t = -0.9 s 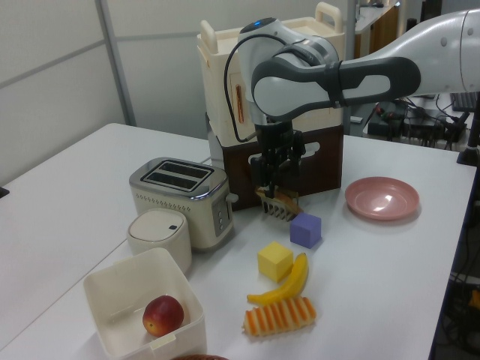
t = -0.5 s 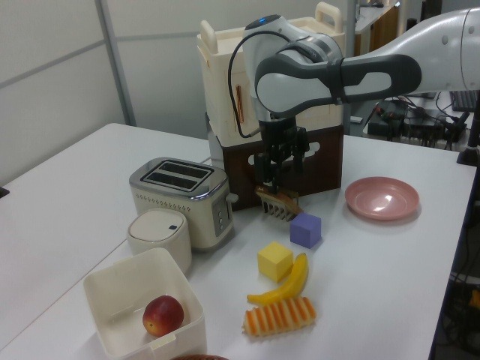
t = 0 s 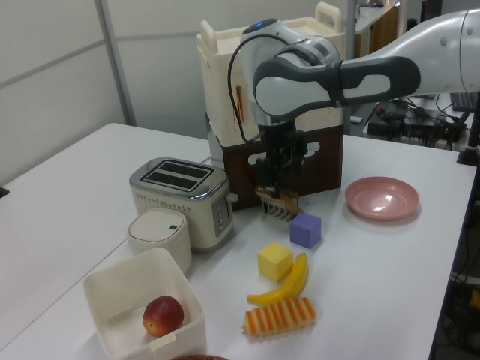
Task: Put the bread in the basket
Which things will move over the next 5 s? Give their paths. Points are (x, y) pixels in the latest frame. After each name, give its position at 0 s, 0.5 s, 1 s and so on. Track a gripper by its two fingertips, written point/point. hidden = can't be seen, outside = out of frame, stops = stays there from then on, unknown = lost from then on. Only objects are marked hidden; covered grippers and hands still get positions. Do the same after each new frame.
ridged orange bread: (280, 317) (280, 317) (280, 317) (280, 317) (271, 317) (277, 315) (280, 313) (280, 313) (280, 314) (274, 304) (254, 308)
yellow banana: (289, 286) (289, 286) (289, 286) (289, 286) (282, 278) stops
gripper: (298, 177)/(277, 197) (293, 200)/(289, 224) (293, 257)/(300, 284) (285, 287)/(292, 318) (280, 305)/(284, 328) (278, 290)/(281, 310) (275, 268)/(276, 288) (280, 264)/(275, 296) (279, 297)/(271, 331) (274, 310)/(272, 317) (242, 303)/(238, 310)

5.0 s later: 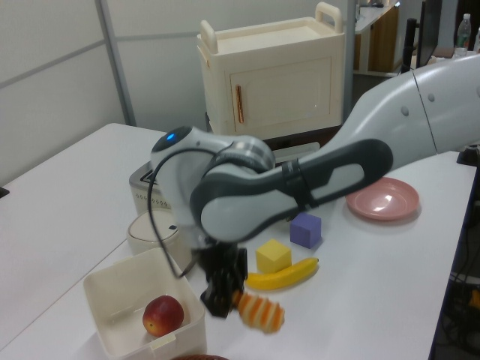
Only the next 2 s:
gripper: (241, 306)/(237, 314) (239, 352)/outside (244, 338)/outside (271, 235)/(247, 266) (304, 177)/(279, 197)

